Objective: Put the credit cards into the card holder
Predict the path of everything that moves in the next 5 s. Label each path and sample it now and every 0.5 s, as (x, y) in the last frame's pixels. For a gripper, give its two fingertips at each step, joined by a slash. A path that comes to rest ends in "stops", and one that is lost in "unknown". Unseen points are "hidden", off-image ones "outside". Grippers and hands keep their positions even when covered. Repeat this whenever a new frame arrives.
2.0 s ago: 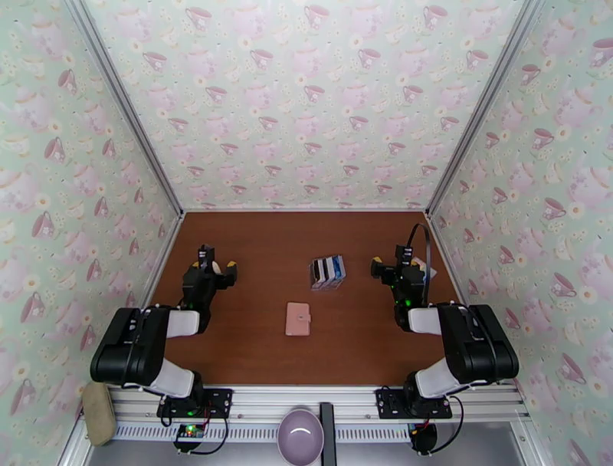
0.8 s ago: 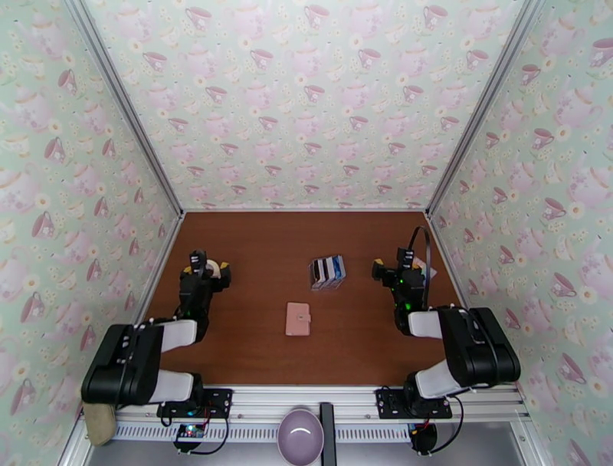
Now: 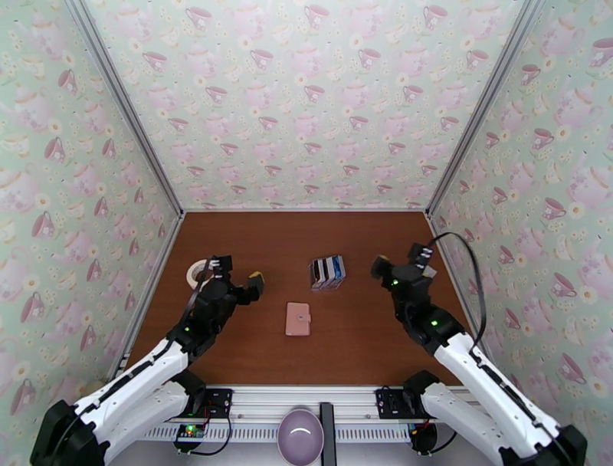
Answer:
left gripper: (221, 271)/(258, 273) (260, 302)/(272, 309) (274, 324)/(281, 332) (280, 323)/(285, 329) (283, 322)/(287, 329) (284, 322)/(288, 329) (285, 322)/(289, 329) (287, 321)/(291, 327) stops
right gripper: (381, 257)/(418, 266) (320, 301)/(356, 299) (293, 311)/(324, 308) (291, 312)/(312, 310) (292, 316)/(305, 314) (293, 317)/(301, 316) (295, 318)/(301, 317) (297, 318)/(303, 317) (303, 318)/(308, 317) (315, 320)/(320, 319) (318, 323)/(322, 322)

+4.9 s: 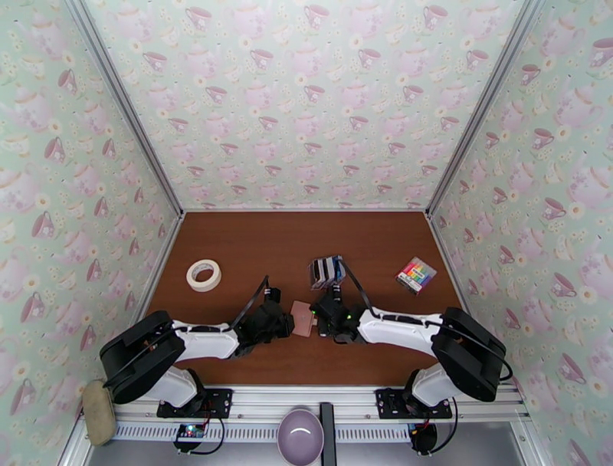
right gripper: (317, 323)/(322, 322) (321, 324)/(325, 323) (324, 323)/(328, 322) (328, 319)/(331, 318) (320, 320)/(324, 318) (313, 321)/(316, 317) (306, 321)/(308, 316) stops

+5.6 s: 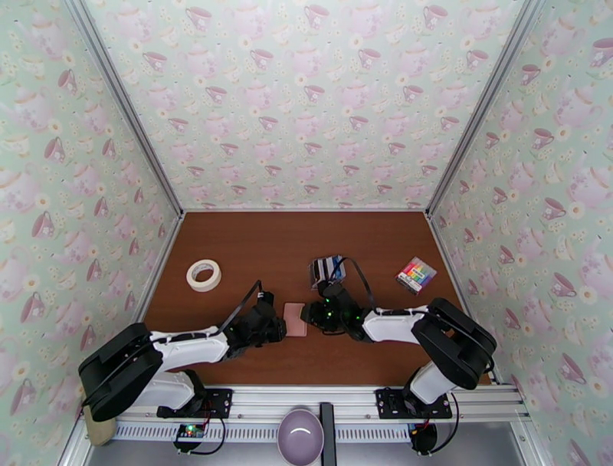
left gripper: (284, 321)/(286, 328) (283, 319)/(286, 327) (283, 317)/(286, 325) (284, 316)/(286, 325) (284, 316)/(287, 324) (284, 316)/(287, 324) (284, 316)/(287, 323) (283, 315)/(285, 323) (278, 315)/(280, 323) (272, 316)/(274, 324) (269, 316)/(271, 323)
right gripper: (303, 319)/(304, 314) (301, 318)/(302, 312) (299, 317)/(300, 310) (297, 315)/(297, 309) (293, 315)/(291, 306) (289, 314)/(284, 304) (288, 315)/(282, 303) (292, 319)/(284, 304) (296, 322)/(288, 307) (300, 325)/(292, 312) (303, 327)/(294, 314)

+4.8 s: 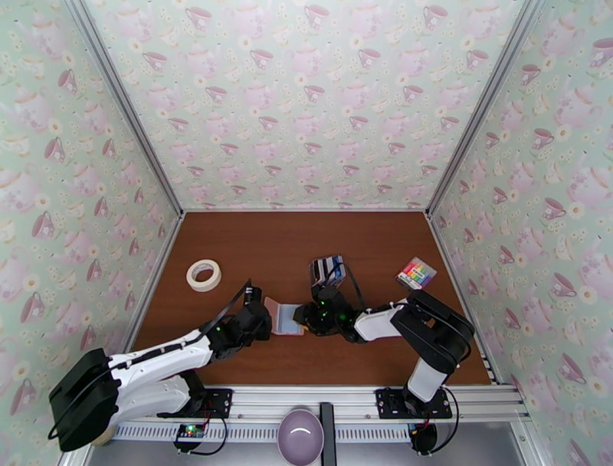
right gripper: (303, 327)/(294, 315) (303, 326)/(294, 314) (304, 326)/(294, 314) (304, 326)/(294, 313) (305, 324)/(296, 311) (307, 320)/(298, 308) (306, 311)/(297, 299) (303, 306)/(295, 294) (301, 306)/(293, 294) stops

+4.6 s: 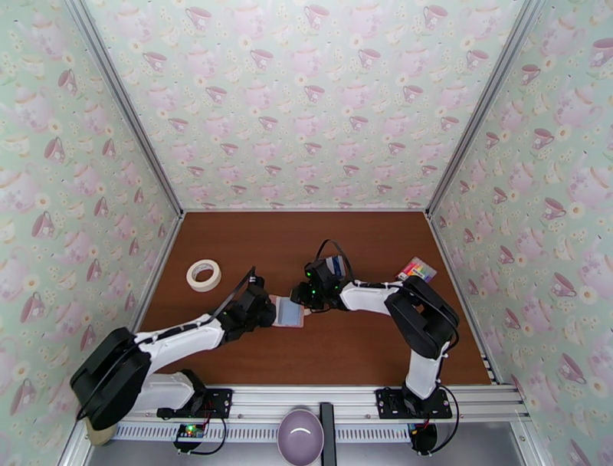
left gripper: (272, 306)/(275, 313) (270, 310)/(274, 316) (274, 311)/(278, 319) (277, 313)/(282, 320) (278, 315)/(285, 322) (279, 315)/(286, 323) (280, 315)/(286, 322) (279, 314)/(284, 320) (276, 313)/(279, 319) (272, 312)/(275, 318) (265, 311)/(268, 316)
right gripper: (299, 307)/(290, 294) (298, 307)/(289, 294) (294, 308)/(287, 295) (292, 308)/(284, 296) (289, 308)/(282, 297) (287, 308)/(280, 298) (286, 309)/(278, 299) (284, 308)/(276, 297) (284, 306)/(277, 295) (287, 308)/(280, 298) (289, 309)/(282, 300)

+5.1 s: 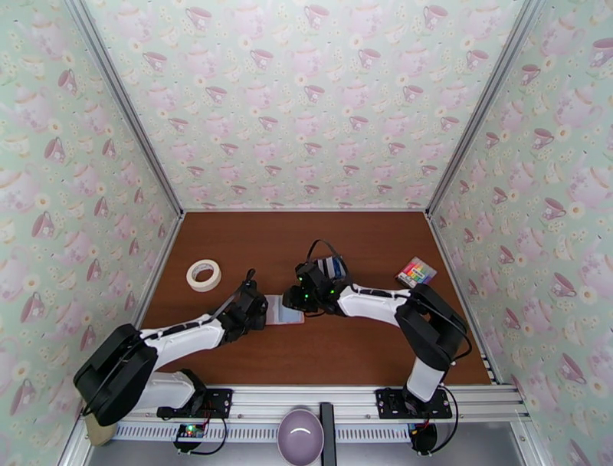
left gripper: (263, 311)/(266, 315) (266, 306)/(270, 312) (266, 300)/(269, 307) stops
right gripper: (289, 310)/(283, 300) (308, 281)/(302, 271) (328, 266)/(324, 257) (336, 268)/(331, 261) (337, 272)/(333, 266) (338, 273)/(335, 266) (339, 273)/(334, 266) (338, 274)/(334, 269) stops

